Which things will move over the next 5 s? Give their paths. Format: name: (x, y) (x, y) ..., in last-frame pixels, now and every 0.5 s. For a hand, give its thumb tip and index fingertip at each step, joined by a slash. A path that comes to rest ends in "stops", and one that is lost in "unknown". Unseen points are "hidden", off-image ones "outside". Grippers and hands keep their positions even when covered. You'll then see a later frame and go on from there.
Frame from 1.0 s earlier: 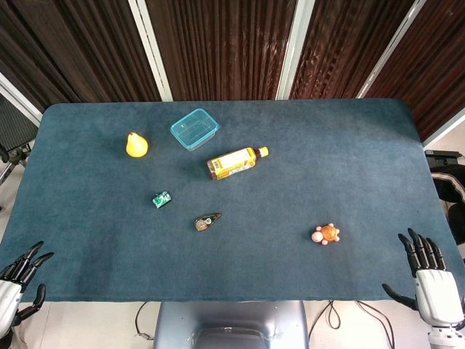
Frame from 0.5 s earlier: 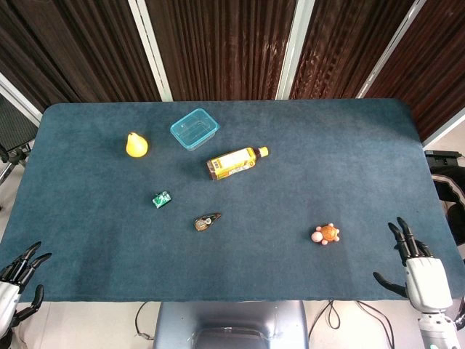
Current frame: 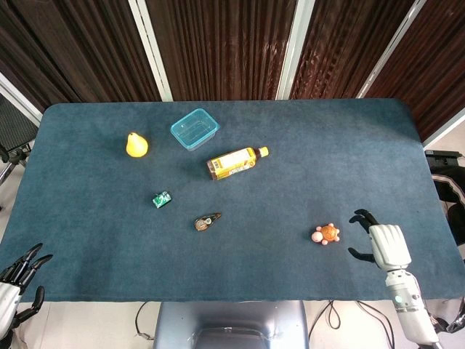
orange and pink toy turtle: (326, 234) (326, 234) (326, 234) (329, 234) (333, 233) (337, 232) stops
right robot hand: (349, 249)/(349, 222) (333, 238)/(333, 217) (326, 241)/(325, 218) (327, 238)/(328, 225) (331, 236)/(333, 227) (336, 236)/(334, 221) (345, 249)/(351, 203) (349, 248)/(353, 209) (341, 245)/(343, 222) (336, 242)/(338, 222) (338, 232)/(339, 225)

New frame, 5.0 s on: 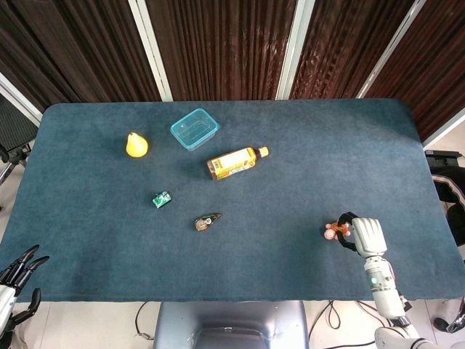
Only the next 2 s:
right robot hand: (338, 232)/(339, 225) (340, 231)/(341, 226) (341, 237)/(343, 214) (357, 260)/(365, 212) (402, 287)/(425, 237)

